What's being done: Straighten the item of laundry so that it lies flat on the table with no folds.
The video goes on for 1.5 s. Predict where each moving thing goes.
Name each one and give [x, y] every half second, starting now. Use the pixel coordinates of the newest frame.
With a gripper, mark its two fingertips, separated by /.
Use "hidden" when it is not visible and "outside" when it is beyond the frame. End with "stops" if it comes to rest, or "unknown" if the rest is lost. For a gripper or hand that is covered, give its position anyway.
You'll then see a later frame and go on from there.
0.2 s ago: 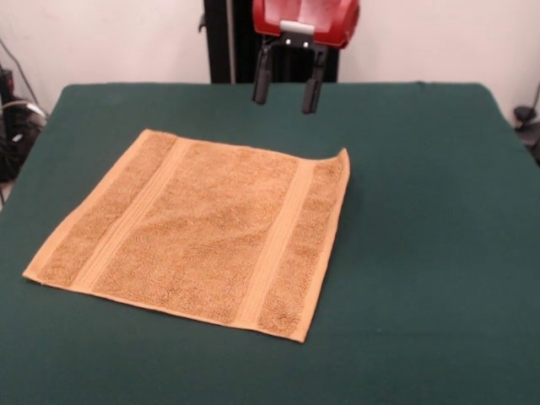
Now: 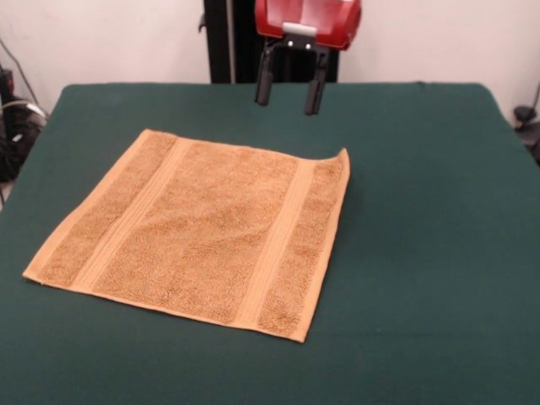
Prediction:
gripper: [309, 114]/[273, 107] [338, 114]/[301, 107] [346, 114]/[309, 108] [320, 141]/[283, 134]

